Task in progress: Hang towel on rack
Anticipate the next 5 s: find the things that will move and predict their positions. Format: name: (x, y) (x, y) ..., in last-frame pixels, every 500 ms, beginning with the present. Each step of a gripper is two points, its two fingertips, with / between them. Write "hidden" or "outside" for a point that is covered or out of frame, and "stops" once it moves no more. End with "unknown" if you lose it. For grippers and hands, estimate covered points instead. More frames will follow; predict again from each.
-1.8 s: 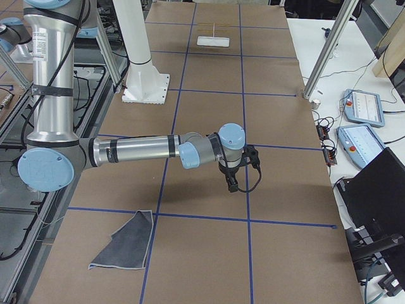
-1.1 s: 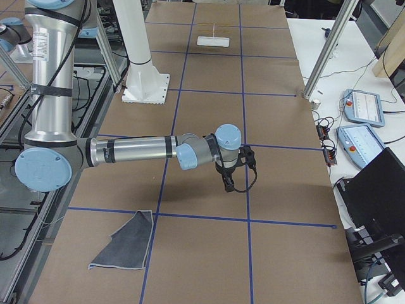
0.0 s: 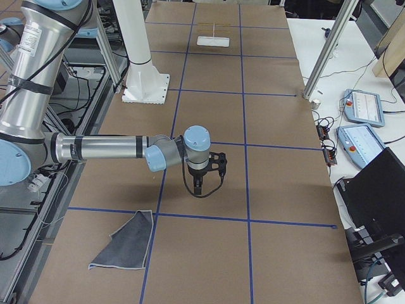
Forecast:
grey and blue towel: (128, 244) (128, 244) (128, 244) (128, 244) (128, 244) (131, 242) (141, 233) (150, 223) (172, 201) (223, 144) (236, 106)
robot's left gripper: outside outside outside outside outside outside outside outside outside outside (245, 0)/(248, 1)
robot's right gripper: (197, 173)/(196, 192) (179, 185)/(177, 202) (165, 194)/(163, 211) (158, 197)/(156, 214) (153, 205)/(152, 216) (149, 207)/(148, 218) (147, 213)/(147, 215) (156, 207)/(156, 207) (188, 173)/(188, 173) (221, 121)/(221, 121) (233, 86)/(233, 86)

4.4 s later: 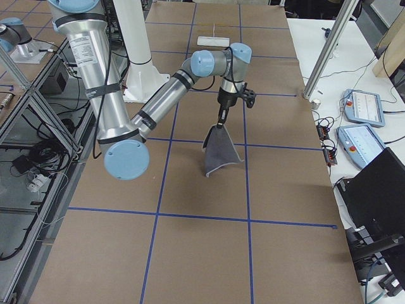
grey and blue towel: (221, 151) (233, 111) (247, 87) (257, 69) (255, 63) (253, 57) (253, 56) stops
robot's left gripper: outside outside/(247, 0) (246, 8)/(253, 8) (241, 20)/(253, 19) (242, 32)/(256, 28) (244, 37)/(258, 32) (244, 39)/(258, 32) (246, 38)/(261, 31) (247, 38)/(261, 30) (252, 37)/(258, 34) (255, 35)/(255, 35)
robot's right gripper: (219, 128)/(219, 128) (231, 91)/(231, 91) (249, 64)/(249, 64) (257, 46)/(257, 46) (257, 37)/(257, 37) (259, 35)/(259, 35) (261, 33)/(261, 33) (260, 31)/(259, 31) (258, 29)/(258, 29) stops

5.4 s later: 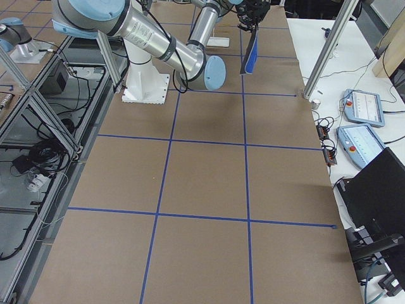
grey and blue towel: (250, 54) (250, 52) (249, 51) (242, 52) (234, 51) (222, 48) (220, 42) (220, 34) (221, 26) (222, 27) (223, 31)
robot's left gripper: (254, 35)/(254, 35) (254, 34)/(254, 34) (254, 34)/(254, 34) (252, 32)/(252, 32) (239, 26)/(239, 26) (224, 24)/(224, 24) (221, 16)/(221, 16) (222, 9)/(222, 9) (222, 6)/(222, 6) stops
robot's right gripper: (256, 31)/(256, 31) (256, 31)/(255, 31) (259, 28)/(248, 34) (258, 32)/(243, 41) (258, 44)/(243, 54) (258, 54)/(245, 65) (258, 61)/(245, 72) (257, 73)/(246, 84) (257, 74)/(246, 86) (256, 78)/(245, 89) (255, 82)/(244, 93)

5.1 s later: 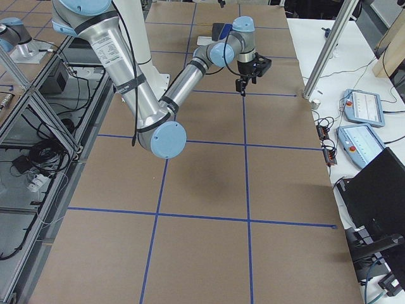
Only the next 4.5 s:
robot's left gripper: (222, 6)/(224, 4) (230, 3)/(231, 3) outside/(239, 2) outside outside outside stops
robot's right gripper: (254, 84)/(244, 95) (248, 99)/(242, 112) (246, 115)/(243, 129) (240, 132)/(240, 148) (232, 153)/(234, 171) (222, 177)/(226, 197) (222, 179)/(226, 200) (222, 179)/(226, 200) (223, 178)/(227, 199) (224, 176)/(228, 197)

